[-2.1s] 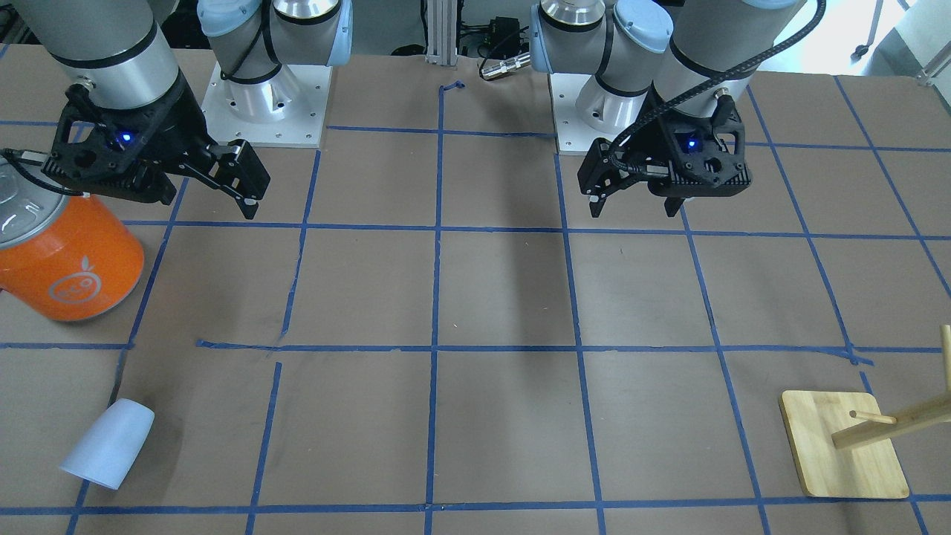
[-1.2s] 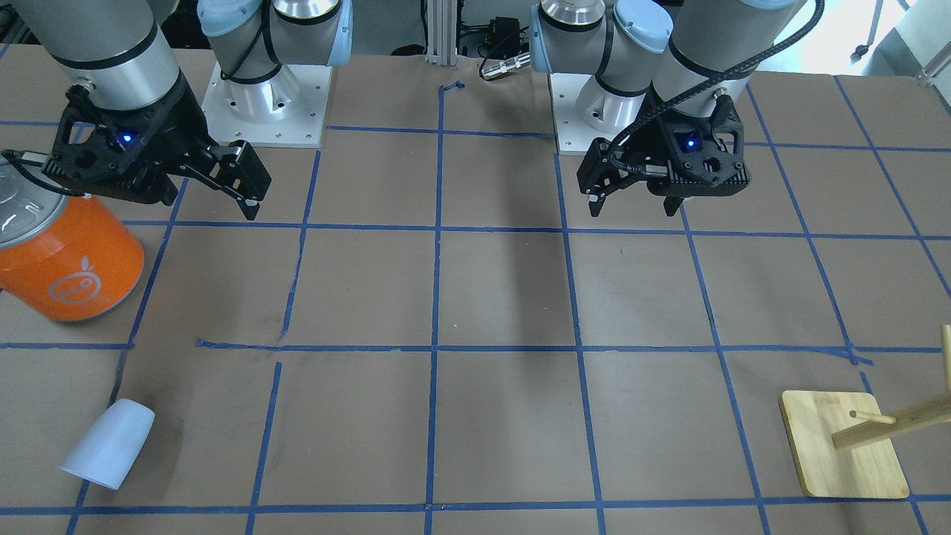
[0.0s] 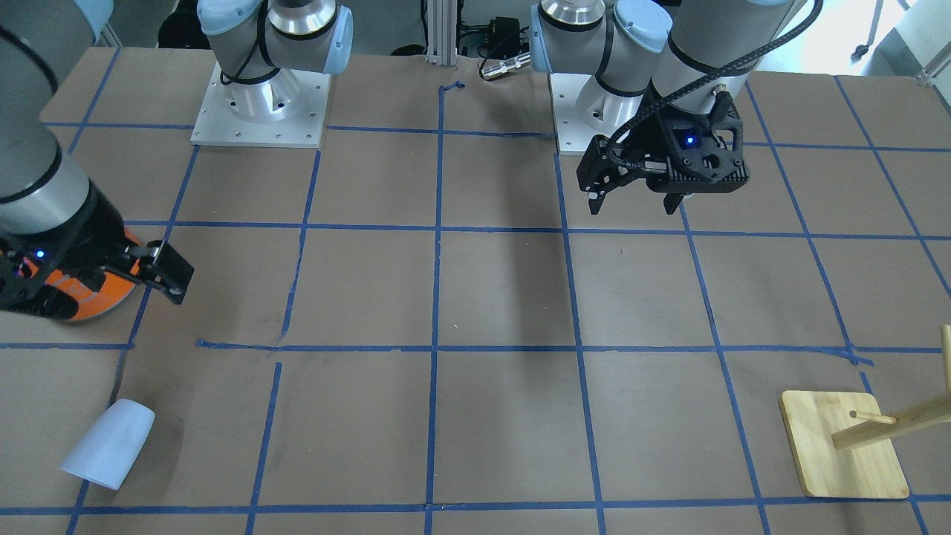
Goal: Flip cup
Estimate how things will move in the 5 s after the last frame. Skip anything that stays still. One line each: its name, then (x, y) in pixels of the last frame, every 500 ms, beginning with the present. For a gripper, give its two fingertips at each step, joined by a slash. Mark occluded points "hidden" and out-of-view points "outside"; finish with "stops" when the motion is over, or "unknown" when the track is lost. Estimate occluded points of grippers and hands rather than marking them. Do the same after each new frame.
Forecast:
light blue cup: (109, 443) (109, 443) (108, 443) (104, 447) (100, 452) (140, 447) (208, 437) (320, 419) (405, 402) (433, 387) (461, 372)
robot's right gripper: (164, 331)/(92, 320) (135, 412)/(68, 406) (145, 430)/(83, 425) (136, 454)/(89, 450) (115, 460)/(98, 461) (124, 460)/(106, 469) (212, 427)/(202, 441) (324, 413)/(322, 428) (438, 393)/(438, 407) (479, 370)/(480, 383) (478, 362)/(478, 375)

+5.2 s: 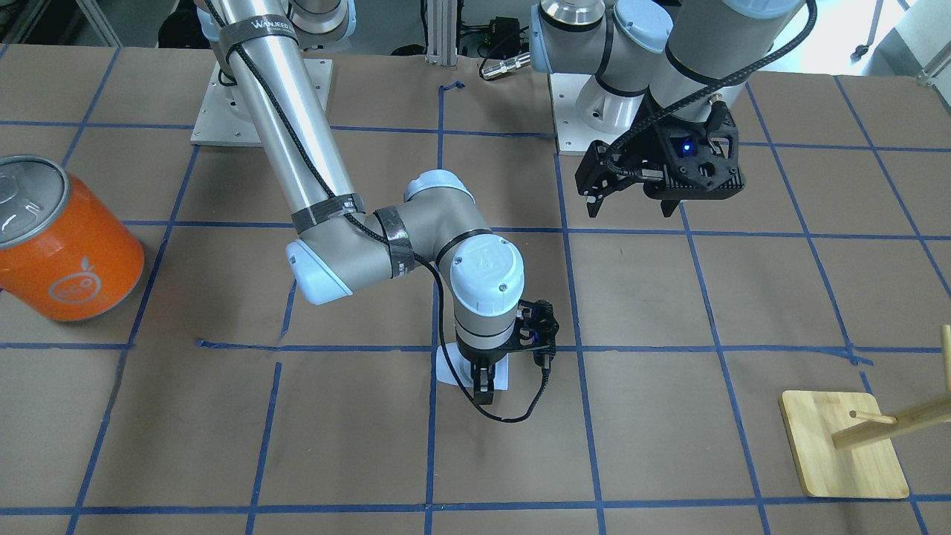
robot's left gripper: (660, 212)/(593, 213) (660, 212)/(593, 213) (660, 212)/(593, 213) (660, 214)/(592, 215) (659, 215)/(592, 216) (657, 217)/(590, 218) (655, 219)/(589, 219) (645, 229)/(580, 229) (620, 266)/(561, 263) (570, 329)/(524, 321) (534, 356)/(497, 347)
robot's right gripper: (484, 357)/(484, 372) (499, 331)/(499, 384) (447, 319)/(432, 379) (320, 258)/(263, 314) (264, 216)/(177, 241) (260, 251)/(183, 240) (250, 261)/(178, 244) (254, 230)/(183, 213) (261, 219)/(189, 205) stops

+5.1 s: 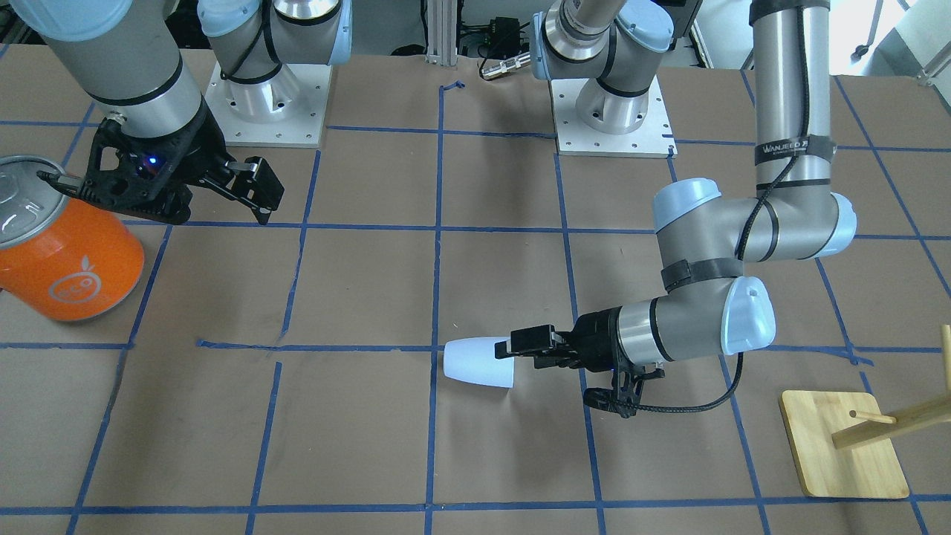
light blue cup: (480, 361) (479, 362) (478, 363) (485, 362) (493, 361) (576, 385) (651, 409) (668, 424) (680, 432) (682, 428) (684, 423)
robot's left gripper: (532, 359)/(495, 350) (521, 365)/(488, 356) (494, 360)/(474, 355) (484, 357)/(475, 355) (488, 355)/(486, 355) (560, 364)/(557, 364) (638, 408)/(635, 408) (661, 429)/(658, 429) (662, 427)/(659, 427) (665, 423)/(661, 423) (696, 407)/(650, 409)

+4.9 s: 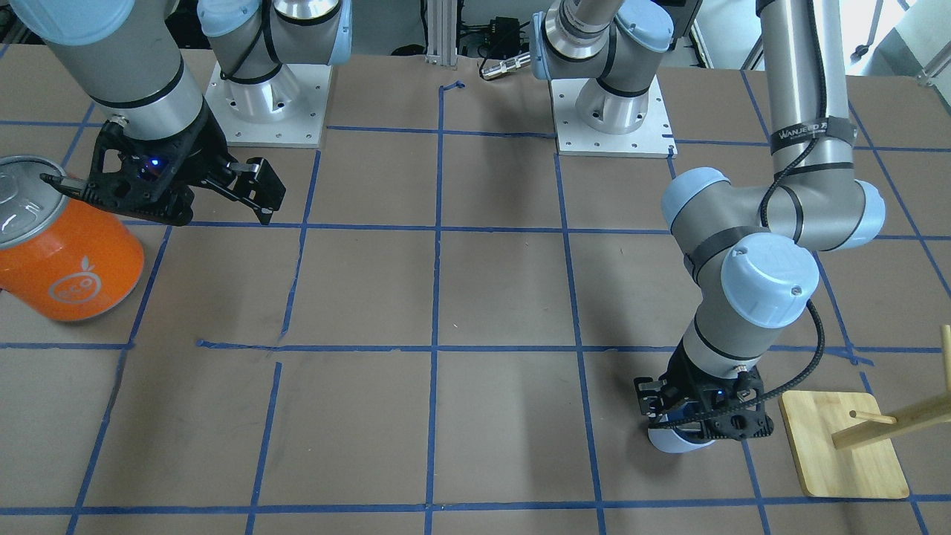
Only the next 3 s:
robot's left gripper: (690, 412)/(652, 414) (709, 327)/(641, 329) (693, 227)/(623, 223) (662, 214)/(593, 207) (684, 217)/(613, 215) stops
robot's right gripper: (266, 218)/(195, 204) (266, 217)/(194, 203) (266, 217)/(194, 203) (267, 216)/(196, 203) (268, 216)/(197, 203) (268, 217)/(193, 210) (261, 229)/(182, 225)

